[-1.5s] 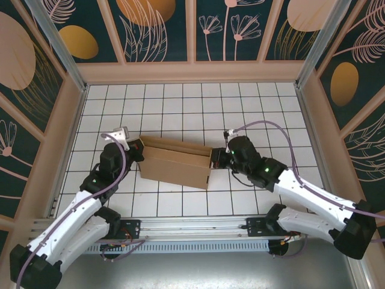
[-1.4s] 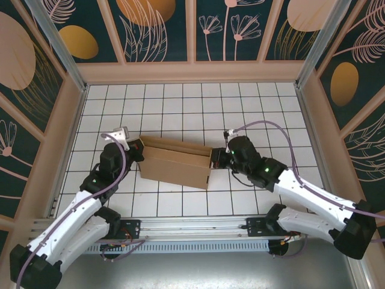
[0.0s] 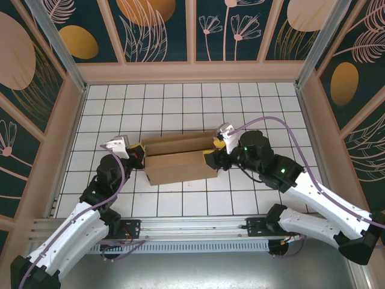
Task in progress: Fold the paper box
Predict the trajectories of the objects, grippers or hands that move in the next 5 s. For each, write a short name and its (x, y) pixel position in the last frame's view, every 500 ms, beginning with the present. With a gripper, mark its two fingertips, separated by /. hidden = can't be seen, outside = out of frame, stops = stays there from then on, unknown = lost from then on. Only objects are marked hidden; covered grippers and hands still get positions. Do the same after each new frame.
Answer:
brown cardboard box: (180, 158) (184, 152) (188, 147) (187, 140) (181, 139) (182, 140) (179, 143) (183, 141) (188, 139) (192, 137) (191, 136)
robot's left gripper: (140, 144)/(141, 144) (142, 142)/(142, 142) (148, 142)/(148, 142) (157, 146)/(157, 146) (150, 140)/(154, 140) (151, 139)/(156, 137) (139, 153)/(149, 147) (144, 157)/(153, 153) (141, 141)/(152, 138) (148, 132)/(160, 128) (158, 135)/(163, 133)
robot's right gripper: (204, 153)/(214, 143) (190, 156)/(198, 143) (192, 175)/(195, 172) (193, 154)/(196, 151) (194, 140)/(197, 138) (189, 125)/(193, 124) (183, 130)/(190, 127) (207, 115)/(217, 114) (215, 132)/(226, 132) (225, 117)/(238, 121) (216, 125)/(227, 131)

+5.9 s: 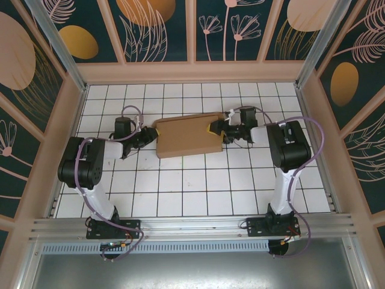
brown cardboard box: (189, 135) (187, 140) (184, 144) (182, 147) (184, 148) (185, 148) (185, 149) (185, 148) (186, 135) (188, 130) (188, 131)
robot's left gripper: (157, 134)/(158, 133) (140, 125)/(148, 121) (129, 132)/(139, 127) (127, 130)/(137, 124) (126, 128)/(136, 122) (124, 122)/(135, 117) (123, 114)/(135, 111) (124, 117)/(135, 114) stops
robot's right gripper: (207, 130)/(212, 136) (211, 131)/(215, 131) (205, 153)/(209, 144) (205, 154)/(208, 144) (204, 160)/(211, 141) (208, 155)/(217, 136) (213, 150)/(223, 131) (207, 158)/(212, 144) (208, 140)/(211, 131) (211, 139)/(213, 125) (219, 135)/(225, 118)

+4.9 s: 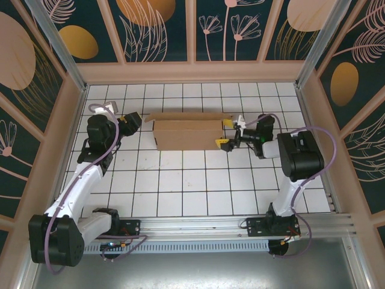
robot's left gripper: (126, 117)/(137, 114) (124, 114)/(136, 111) (134, 102)/(149, 106) (140, 99)/(152, 109) (136, 104)/(146, 112) (143, 113)/(149, 121) (143, 117)/(148, 123) (144, 115)/(149, 122) (148, 113)/(150, 117) (154, 117)/(154, 117) (151, 117)/(151, 117)
robot's right gripper: (216, 140)/(221, 123) (224, 130)/(232, 113) (215, 98)/(233, 82) (239, 97)/(247, 96) (227, 99)/(235, 95) (222, 120)/(227, 111) (224, 121)/(228, 114) (224, 121)/(227, 116) (224, 117)/(225, 116) (218, 121)/(218, 120) (227, 115)/(232, 107)

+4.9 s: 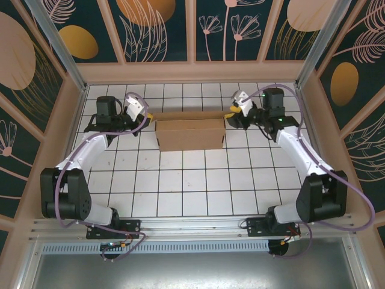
brown cardboard box: (190, 131) (190, 130) (189, 129) (189, 129) (187, 128) (186, 129) (188, 131) (188, 134) (188, 138) (187, 139) (187, 141)
robot's left gripper: (151, 117)/(152, 117) (151, 116)/(151, 117) (151, 116)/(151, 116) (150, 116)/(151, 116) (150, 115)/(151, 115) (150, 118)/(150, 118) (152, 120)/(152, 120) (155, 119)/(155, 119) (152, 123)/(152, 123) (151, 126)/(151, 126) (150, 129)/(150, 129)
robot's right gripper: (225, 116)/(230, 109) (226, 118)/(233, 108) (225, 114)/(232, 103) (224, 110)/(225, 108) (223, 111)/(223, 110) (219, 109)/(219, 109) (219, 108)/(219, 108) (223, 117)/(224, 117) (222, 121)/(222, 121) (222, 123)/(222, 123) (221, 125)/(222, 125)

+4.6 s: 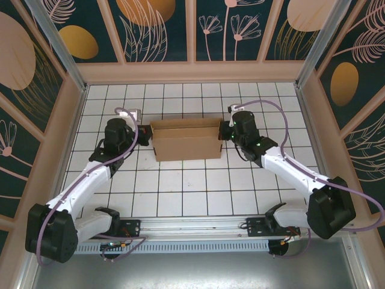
brown cardboard box: (187, 140) (186, 141) (186, 143) (186, 145) (186, 146) stops
robot's left gripper: (151, 126)/(151, 126) (150, 129)/(150, 129) (150, 131)/(150, 131) (150, 136)/(150, 136) (149, 141)/(149, 141) (148, 140)/(148, 140) (149, 140)/(149, 140) (148, 139)/(149, 139) (146, 140)/(149, 140) (141, 143)/(150, 143) (140, 132)/(152, 131)
robot's right gripper: (222, 124)/(222, 124) (221, 126)/(221, 126) (222, 128)/(222, 128) (222, 131)/(222, 131) (221, 132)/(221, 132) (216, 137)/(227, 136) (221, 135)/(232, 134) (201, 116)/(208, 115) (197, 130)/(204, 128) stops

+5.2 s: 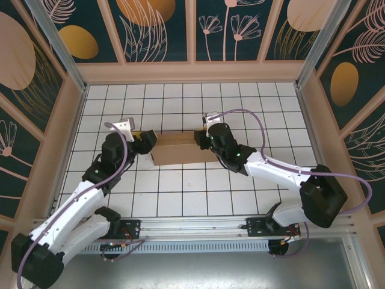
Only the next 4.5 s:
brown cardboard box: (185, 148) (185, 149) (185, 150) (184, 150) (184, 150) (188, 133) (191, 122) (190, 134) (192, 130) (194, 127)
robot's left gripper: (141, 133)/(153, 131) (146, 143)/(153, 141) (147, 144)/(150, 142) (147, 142)/(150, 141) (148, 142)/(151, 142) (151, 131)/(153, 131) (158, 112)/(159, 111) (157, 133)/(158, 133) (161, 148)/(162, 148) (162, 144)/(170, 142)
robot's right gripper: (197, 131)/(204, 129) (197, 133)/(203, 131) (197, 135)/(207, 132) (217, 130)/(226, 130) (215, 140)/(220, 141) (217, 121)/(223, 123) (221, 110)/(226, 112) (221, 134)/(226, 133) (219, 144)/(226, 144) (218, 134)/(225, 136)

